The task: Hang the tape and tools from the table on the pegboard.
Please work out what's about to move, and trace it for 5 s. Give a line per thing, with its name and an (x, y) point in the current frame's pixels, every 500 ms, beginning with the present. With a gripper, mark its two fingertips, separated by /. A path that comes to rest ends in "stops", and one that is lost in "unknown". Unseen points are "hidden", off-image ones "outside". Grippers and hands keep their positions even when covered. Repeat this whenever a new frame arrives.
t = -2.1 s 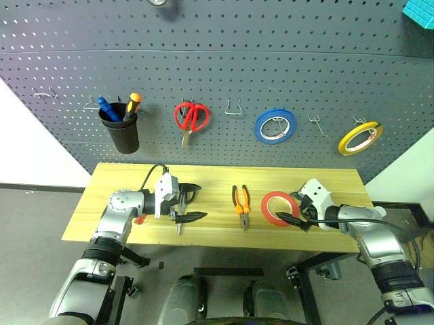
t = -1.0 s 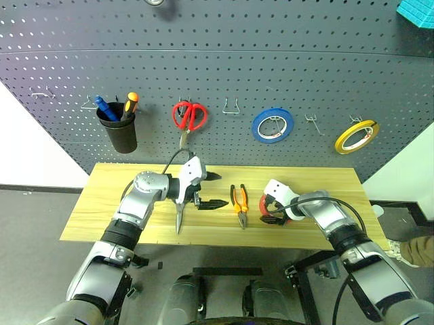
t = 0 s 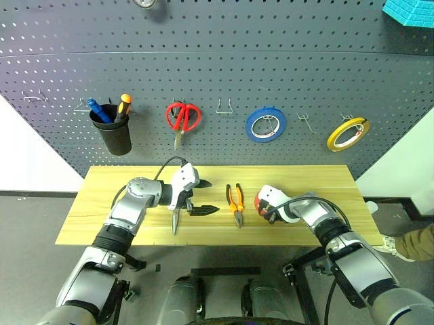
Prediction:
red tape roll: (272, 204) (284, 174) (293, 142) (298, 127) (297, 125) (295, 123) (294, 122) stops
orange and black pliers: (235, 205) (235, 204) (233, 204) (232, 204) (232, 203) (232, 203) (232, 202) (231, 202) (231, 201) (231, 200) (236, 187)
left gripper: (212, 185)/(220, 209) (212, 175)/(220, 199) (214, 167)/(223, 191) (214, 159)/(224, 183) (195, 167)/(204, 191) (176, 176)/(184, 199) (161, 179)/(167, 202) (163, 180)/(169, 204) (165, 181)/(171, 206) (166, 183)/(171, 208) (163, 174)/(169, 200)
right gripper: (262, 207)/(260, 213) (277, 181)/(274, 188) (285, 152)/(280, 158) (288, 132)/(281, 137) (268, 150)/(259, 156) (248, 168)/(236, 175) (230, 183)/(216, 191) (230, 190)/(217, 197) (230, 195)/(218, 202) (230, 196)/(222, 201) (235, 184)/(228, 188)

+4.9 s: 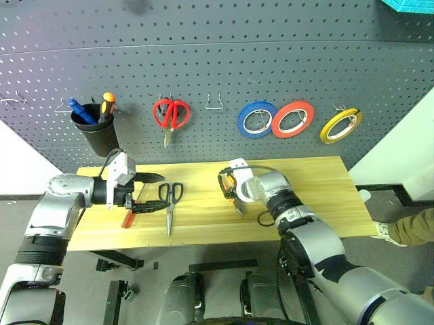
red tape roll: (293, 120) (293, 120) (292, 120) (292, 122) (291, 122) (289, 122) (290, 122) (291, 122) (299, 124) (303, 123) (302, 121)
orange and black pliers: (233, 194) (237, 150) (223, 90) (210, 64) (215, 69) (217, 90) (219, 95) (219, 94) (228, 94) (231, 92) (229, 90)
blue-handled scissors: (170, 204) (171, 204) (170, 204) (170, 204) (171, 203) (170, 203) (171, 203) (172, 203) (177, 201) stops
red-handled screwdriver: (134, 207) (134, 206) (134, 206) (134, 205) (134, 204) (134, 204) (135, 204) (136, 204) (142, 201) stops
left gripper: (165, 178)/(170, 204) (153, 157)/(163, 182) (141, 132)/(155, 155) (138, 123)/(155, 146) (143, 122)/(160, 144) (140, 113)/(158, 135) (149, 136)/(168, 151) (165, 175)/(185, 182) (163, 195)/(185, 198) (167, 204)/(186, 206) (171, 208)/(183, 209)
right gripper: (232, 190)/(225, 194) (235, 149)/(228, 153) (220, 94)/(212, 97) (207, 67)/(198, 69) (213, 69)/(203, 71) (217, 77)/(201, 82) (234, 101)/(218, 112) (250, 156)/(239, 178) (237, 159)/(233, 185) (233, 149)/(228, 175) (233, 152)/(229, 177)

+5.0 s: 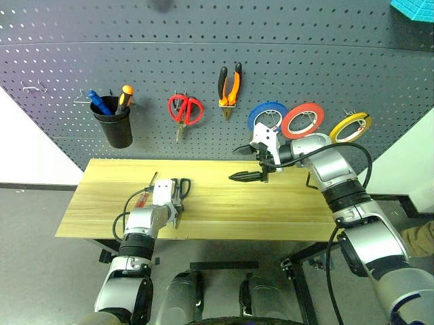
red tape roll: (302, 121) (304, 120) (304, 118) (308, 120) (310, 122) (312, 124) (310, 123) (302, 121) (304, 121) (302, 120) (300, 117)
orange and black pliers: (229, 90) (231, 89) (229, 87) (234, 87) (240, 89) (242, 89) (240, 89) (231, 90) (233, 90) (230, 89) (226, 87)
blue-handled scissors: (178, 200) (171, 198) (175, 191) (172, 171) (179, 142) (187, 126) (190, 120) (186, 118) (188, 118) (184, 118) (180, 116)
left gripper: (171, 208)/(183, 209) (168, 204)/(172, 205) (168, 204)/(172, 206) (163, 188)/(167, 191) (170, 159)/(174, 163) (178, 142)/(182, 146) (178, 129)/(189, 134) (153, 154)/(170, 159) (130, 191)/(147, 193) (130, 198)/(145, 201) (119, 188)/(134, 194)
right gripper: (233, 152)/(229, 177) (235, 150)/(230, 175) (248, 134)/(242, 159) (259, 117)/(251, 141) (264, 107)/(255, 132) (268, 101)/(258, 126) (271, 104)/(260, 128) (262, 131)/(252, 152) (205, 160)/(196, 182) (195, 165)/(186, 186) (213, 159)/(203, 179)

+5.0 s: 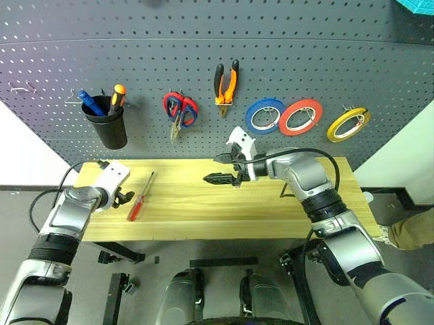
red tape roll: (300, 117) (302, 117) (298, 114) (296, 113) (290, 111) (291, 111) (290, 110) (290, 116) (300, 119) (309, 122) (310, 122)
orange and black pliers: (226, 87) (227, 86) (222, 85) (222, 84) (216, 83) (216, 83) (215, 83) (218, 87) (228, 88) (238, 89) (239, 89)
blue-handled scissors: (180, 116) (180, 116) (176, 116) (177, 115) (170, 115) (170, 115) (170, 116) (175, 118) (184, 117) (191, 117) (192, 116)
red-handled screwdriver: (139, 200) (139, 199) (136, 200) (136, 199) (132, 202) (126, 203) (164, 197) (153, 171) (119, 105) (81, 26) (80, 28)
left gripper: (119, 188)/(134, 194) (125, 182)/(128, 199) (131, 188)/(120, 202) (139, 196)/(123, 199) (137, 200)/(127, 201) (132, 205)/(124, 206) (170, 195)/(167, 204) (148, 160)/(155, 171) (108, 94)/(116, 100) (64, 16)/(72, 17) (66, 16)/(76, 16)
right gripper: (213, 159)/(203, 179) (221, 157)/(211, 175) (229, 158)/(216, 175) (237, 155)/(223, 171) (250, 152)/(234, 167) (254, 150)/(239, 162) (254, 141)/(241, 159) (251, 127)/(239, 152) (236, 111)/(226, 138) (225, 92)/(215, 121) (224, 90)/(214, 117)

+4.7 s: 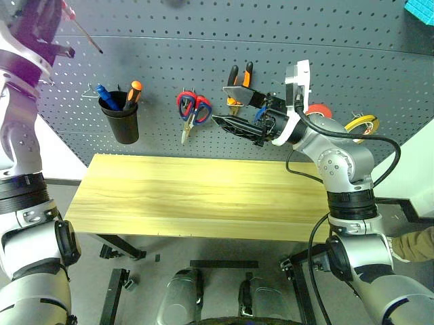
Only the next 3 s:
red tape roll: (310, 122) (310, 122) (310, 122) (311, 123) (309, 123) (297, 121) (293, 119)
orange and black pliers: (239, 89) (239, 89) (240, 89) (240, 90) (239, 91) (226, 91) (221, 91)
blue-handled scissors: (191, 116) (192, 116) (192, 116) (193, 117) (193, 118) (182, 119) (178, 120)
red-handled screwdriver: (70, 13) (87, 38) (109, 82) (125, 108) (128, 110) (116, 114) (111, 115)
left gripper: (54, 0)/(62, 0) (75, 26)/(85, 27) (82, 50)/(102, 51) (96, 72)/(121, 81) (154, 150)/(164, 169) (175, 169)/(180, 191) (173, 172)/(178, 193)
right gripper: (222, 88)/(212, 117) (226, 91)/(215, 118) (229, 93)/(218, 119) (243, 104)/(231, 128) (265, 142)/(255, 164) (267, 158)/(257, 180) (266, 159)/(256, 181)

